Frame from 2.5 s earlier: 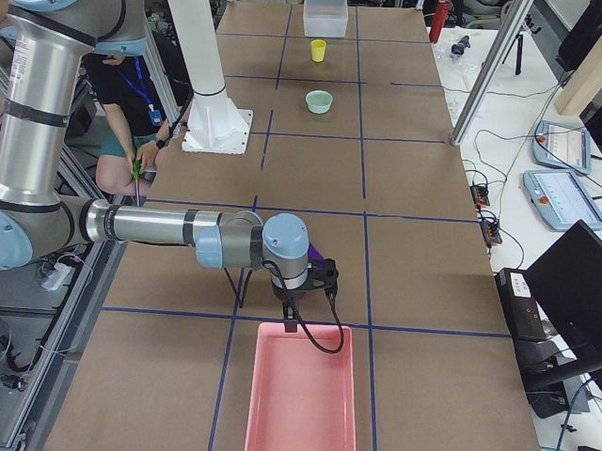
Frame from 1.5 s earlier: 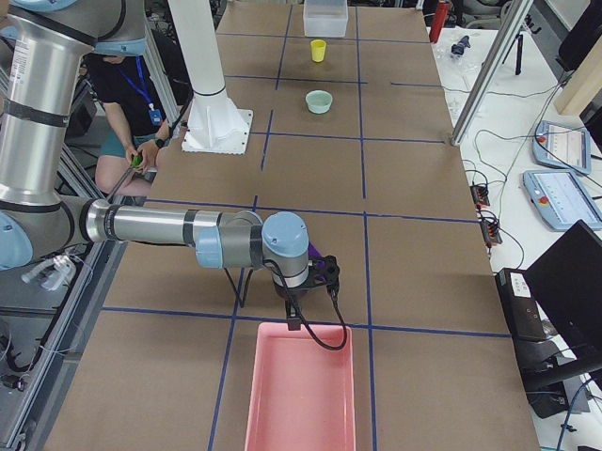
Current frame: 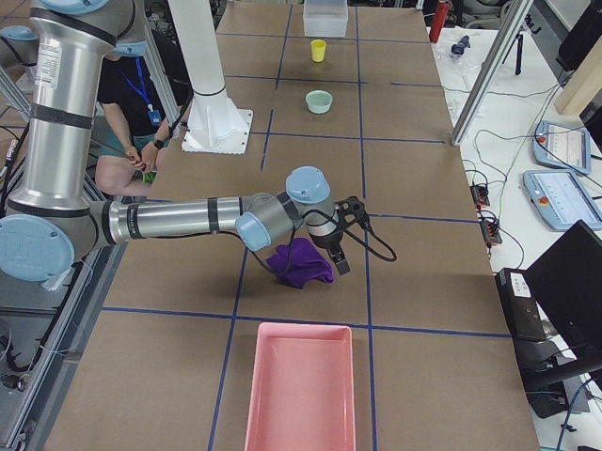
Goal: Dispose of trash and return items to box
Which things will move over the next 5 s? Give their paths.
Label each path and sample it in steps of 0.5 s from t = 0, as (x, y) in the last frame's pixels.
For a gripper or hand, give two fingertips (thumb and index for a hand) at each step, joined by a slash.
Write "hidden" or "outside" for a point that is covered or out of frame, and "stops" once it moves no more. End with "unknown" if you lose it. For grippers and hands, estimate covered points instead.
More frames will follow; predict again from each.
yellow cup: (318, 51) (318, 51) (318, 51) (318, 51) (316, 49) (317, 38) (323, 13) (327, 7) (330, 9) stops
robot's left gripper: outside/(349, 7) (342, 23)/(337, 31) (330, 41)/(328, 46) (324, 43)/(323, 47) (321, 47)/(321, 47) (319, 38)/(319, 39) (326, 10)/(326, 10) outside outside outside outside
robot's right gripper: (332, 245)/(345, 271) (328, 248)/(340, 274) (322, 252)/(333, 278) (320, 253)/(331, 280) (319, 254)/(330, 281) (319, 255)/(330, 281) (319, 255)/(330, 281) (319, 255)/(330, 281) (319, 254)/(330, 281) (322, 251)/(331, 278) (323, 228)/(328, 255)

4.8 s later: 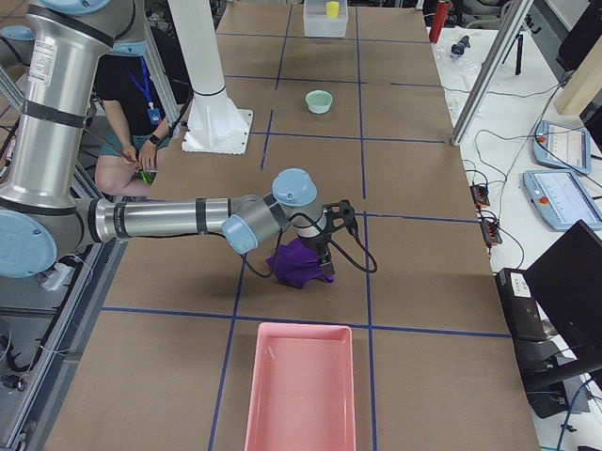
purple cloth: (300, 263) (300, 263) (300, 264) (302, 266) (311, 271) (315, 287) (311, 325) (307, 363) (305, 379) stops
hand on the right: (139, 160)/(144, 171) (136, 152)/(140, 165) (134, 148)/(137, 162) outside outside (110, 140)/(118, 148) (115, 145)/(122, 153) (120, 149)/(125, 159) stops
robot's left gripper: outside outside outside outside outside outside outside outside outside (358, 19)/(353, 26) (342, 61)/(342, 67)
robot's right gripper: (324, 238)/(332, 266) (319, 223)/(322, 247) (309, 240)/(312, 261) (305, 254)/(306, 258) (308, 245)/(308, 245) (313, 267)/(313, 267) (320, 306)/(320, 307) (322, 342)/(327, 352) (336, 286)/(343, 319) (341, 260)/(349, 293) (339, 260)/(347, 293)

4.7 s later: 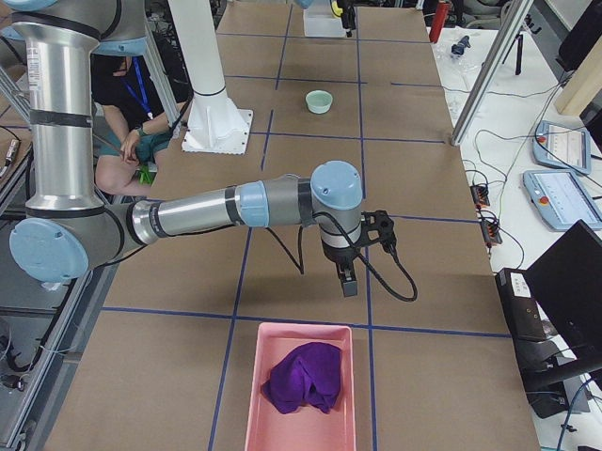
pale green bowl: (319, 101) (319, 101) (319, 101) (321, 98) (328, 83) (336, 69) (341, 37) (342, 6) (325, 3) (321, 10) (321, 19)
hand on the right: (122, 150)/(126, 162) (122, 150)/(126, 161) (122, 150)/(126, 161) (122, 149)/(126, 161) (122, 149)/(126, 161) (122, 149)/(126, 161) (122, 151)/(126, 162) (124, 154)/(127, 165) (136, 161)/(134, 172) (140, 162)/(138, 172) (141, 162)/(140, 172)
robot's left gripper: (355, 32)/(350, 39) (336, 71)/(337, 78) (324, 88)/(326, 95) (319, 95)/(320, 99) (324, 88)/(324, 89) (339, 57)/(339, 57) (348, 23)/(348, 23) outside outside (324, 2)/(324, 2) (328, 0)/(324, 4)
robot's right gripper: (341, 259)/(349, 292) (338, 261)/(346, 294) (336, 264)/(344, 297) (334, 265)/(343, 298) (333, 266)/(341, 298) (332, 265)/(341, 298) (332, 265)/(341, 298) (333, 266)/(341, 299) (332, 267)/(341, 300) (329, 269)/(339, 302) (325, 271)/(335, 304)

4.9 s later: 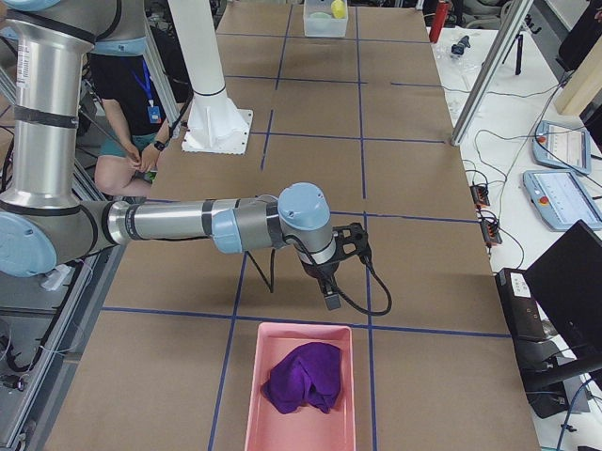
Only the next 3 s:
robot's left gripper: (327, 1)/(323, 4) outside outside stops
robot's right gripper: (326, 271)/(335, 304) (323, 275)/(331, 308) (311, 279)/(315, 313) (299, 280)/(302, 314) stops

